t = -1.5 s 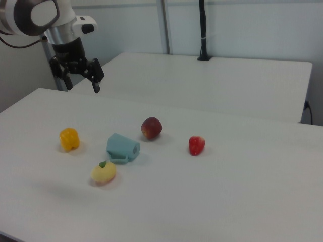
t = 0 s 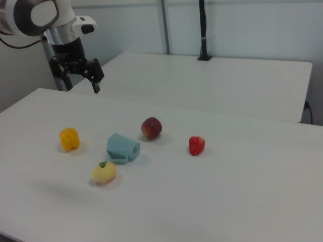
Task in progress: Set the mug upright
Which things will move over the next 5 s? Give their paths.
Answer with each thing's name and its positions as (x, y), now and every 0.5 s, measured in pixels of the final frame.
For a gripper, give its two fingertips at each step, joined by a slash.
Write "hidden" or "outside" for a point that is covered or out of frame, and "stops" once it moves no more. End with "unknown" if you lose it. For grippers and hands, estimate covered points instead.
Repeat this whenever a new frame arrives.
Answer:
teal hexagonal mug: (123, 148) (123, 148) (123, 148) (123, 148) (123, 148) (123, 148) (123, 148) (124, 149) (125, 149) (124, 149) (111, 131)
gripper: (98, 92)/(73, 90) (98, 92)/(73, 90) (97, 91)/(73, 88) (97, 94)/(79, 95) (100, 104)/(88, 107) (108, 119)/(99, 124) (119, 131)/(112, 137) (127, 139)/(120, 148) (131, 145)/(128, 149) (132, 144)/(131, 146) (120, 135)/(119, 135)

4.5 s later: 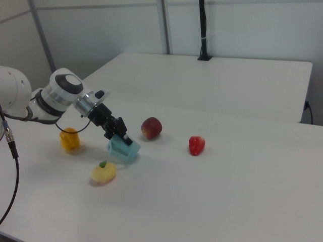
teal hexagonal mug: (124, 149) (111, 130) (106, 120) (130, 137) (144, 159) (157, 180) (161, 186) (160, 184) stops
gripper: (132, 144)/(131, 146) (120, 134)/(118, 134) (115, 120)/(113, 119) (152, 150)/(149, 149) (173, 182)/(170, 181) (177, 192)/(174, 192) (184, 191)/(163, 186) (176, 171)/(150, 163) (139, 126)/(116, 116) (86, 98)/(70, 88) (80, 90)/(58, 84)

